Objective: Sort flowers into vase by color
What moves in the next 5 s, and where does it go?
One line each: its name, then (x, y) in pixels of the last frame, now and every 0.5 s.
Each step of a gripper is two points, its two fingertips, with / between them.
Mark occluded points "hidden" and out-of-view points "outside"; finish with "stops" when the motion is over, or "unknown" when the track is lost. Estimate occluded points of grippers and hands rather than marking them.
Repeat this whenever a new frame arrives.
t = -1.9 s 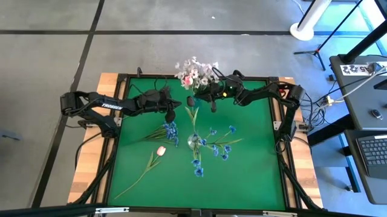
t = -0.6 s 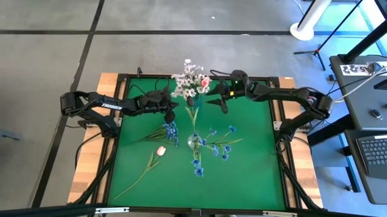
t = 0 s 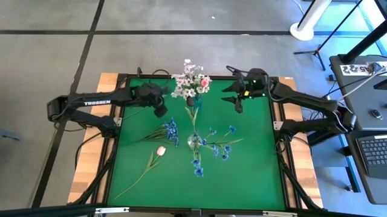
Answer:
black tulip: (149, 105) (150, 104) (151, 104) (152, 103) (147, 86) (150, 72) (164, 102) (178, 113) (193, 124) (182, 131) (177, 131)
robot's left gripper: (162, 99)/(162, 99) (152, 100)/(153, 102) (147, 103)/(151, 107) (148, 106)/(148, 106) (146, 89)/(146, 89) (151, 81)/(151, 81) (171, 119)/(171, 119) (191, 133)/(191, 133) (193, 130)/(193, 130) (190, 134)/(191, 138) (181, 132)/(182, 139)
robot's right gripper: (222, 99)/(222, 92) (223, 104)/(223, 97) (223, 105)/(222, 98) (223, 106)/(222, 99) (228, 110)/(226, 103) (229, 102)/(229, 95) (228, 105)/(228, 99) stops

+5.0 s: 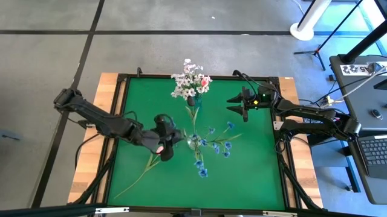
black tulip: (177, 131) (172, 131) (168, 131) (176, 129) stops
blue cornflower sprig: (211, 146) (203, 149) (195, 151) (189, 152) stops
dense blue flower bunch: (160, 134) (160, 134) (160, 134) (160, 134) (160, 134) (159, 129) (157, 123) (157, 112) (152, 78) (183, 78) (212, 83)
robot's left gripper: (181, 132)/(182, 139) (143, 139)/(147, 143) (139, 139)/(143, 144) (157, 136)/(160, 141) (136, 126)/(141, 132) (136, 135)/(140, 139) (138, 137)/(142, 141) (144, 128)/(144, 128) (142, 100)/(142, 100) (170, 102)/(170, 102) (201, 105)/(201, 105)
robot's right gripper: (227, 107)/(227, 101) (227, 107)/(227, 101) (227, 106)/(227, 100) (227, 107)/(227, 101) (227, 108)/(227, 102) (227, 108)/(227, 102) (227, 108)/(227, 102) (227, 108)/(227, 102) (229, 110)/(227, 103) (245, 108)/(241, 100) (226, 112)/(223, 103)

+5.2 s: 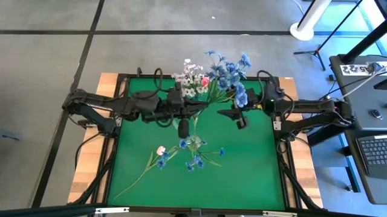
dense blue flower bunch: (224, 85) (233, 94) (224, 90) (229, 92) (228, 92) (229, 96) (245, 101) (248, 109) (238, 119) (221, 127) (206, 131)
robot's left gripper: (206, 105)/(206, 105) (212, 110)/(212, 110) (207, 108)/(207, 108) (209, 109)/(209, 109) (211, 109)/(211, 109) (204, 110)/(204, 111) (177, 111)/(180, 117) (158, 117)/(160, 120) (161, 128)/(161, 128) (163, 136)/(163, 136) (163, 136)/(163, 136)
robot's right gripper: (218, 111)/(215, 102) (209, 110)/(206, 101) (207, 116)/(205, 109) (208, 114)/(205, 107) (207, 112)/(206, 110) (219, 107)/(219, 106) (231, 115)/(231, 115) (234, 122)/(234, 122) (218, 131)/(218, 130) (202, 137)/(202, 136) (198, 139)/(198, 138)

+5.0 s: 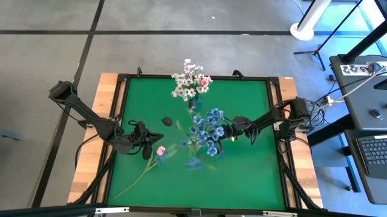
pale pink tulip: (146, 169) (146, 169) (146, 169) (146, 169) (146, 169) (146, 169) (145, 172) (145, 157) (147, 139) (157, 119) (179, 92)
black tulip: (180, 130) (186, 125) (189, 121) stops
robot's left gripper: (163, 136)/(163, 136) (163, 136)/(163, 136) (163, 137)/(163, 138) (162, 138)/(162, 141) (157, 147)/(158, 150) (145, 169)/(147, 172) (145, 170)/(147, 173) (143, 157)/(143, 157) (148, 141)/(148, 141) (160, 122)/(160, 122) (189, 96)/(189, 96)
robot's right gripper: (198, 139)/(198, 138) (198, 143)/(197, 139) (201, 144)/(200, 136) (210, 139)/(208, 128) (225, 124)/(225, 113) (226, 123)/(227, 112) (227, 123)/(227, 113) (227, 122)/(227, 111) (227, 121)/(228, 110) (232, 123)/(231, 111) (231, 118)/(229, 104)

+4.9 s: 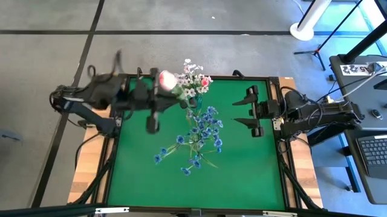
pale pink tulip: (174, 92) (200, 89) (206, 95) (206, 97) (212, 91) (228, 79) (244, 79) (236, 80) (219, 80) (210, 80) (210, 80)
robot's left gripper: (183, 100)/(183, 100) (204, 96)/(204, 96) (207, 102)/(207, 102) (207, 103)/(207, 103) (206, 99)/(206, 102) (182, 86)/(184, 94) (168, 88)/(170, 94) (168, 91)/(170, 96) (168, 91)/(170, 95) (168, 91)/(170, 95) (175, 99)/(177, 103)
robot's right gripper: (235, 119)/(233, 105) (207, 114)/(207, 102) (206, 111)/(206, 104) (207, 110)/(207, 110) (211, 103)/(211, 103) (226, 86)/(226, 86) (235, 86)/(235, 86) (226, 88)/(226, 88) (213, 87)/(213, 87) (206, 87)/(206, 87) (206, 88)/(206, 88)

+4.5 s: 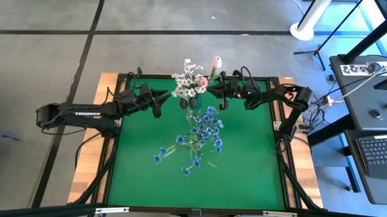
white blossom bunch: (191, 83) (191, 83) (191, 83) (191, 83) (193, 83) (199, 82) (201, 81) (204, 81) (202, 80) (201, 80) (196, 83)
deep pink tulip: (201, 89) (201, 89) (201, 90) (201, 90) (200, 90) (199, 89) (197, 88) (197, 86) (200, 85) (203, 88) (192, 92)
pale pink tulip: (210, 80) (210, 80) (209, 80) (209, 80) (208, 80) (205, 80) (201, 82) (194, 86) (197, 87) (206, 84) (198, 89)
teal glass vase: (196, 104) (196, 104) (196, 104) (196, 104) (198, 103) (203, 102) stops
robot's left gripper: (168, 91)/(170, 95) (175, 99)/(177, 103) (188, 98)/(191, 104) (193, 97)/(195, 104) (194, 96)/(197, 103) (203, 97)/(205, 104) (203, 98)/(205, 102) (203, 98)/(204, 101) (202, 97)/(204, 101) (202, 96)/(204, 101) (198, 97)/(200, 102)
robot's right gripper: (206, 87)/(206, 87) (206, 88)/(206, 88) (206, 88)/(206, 88) (206, 89)/(206, 89) (206, 89)/(206, 89) (205, 90)/(205, 90) (204, 92)/(204, 92) (202, 96)/(202, 96) (205, 95)/(205, 95) (212, 96)/(212, 96) (217, 98)/(217, 98)

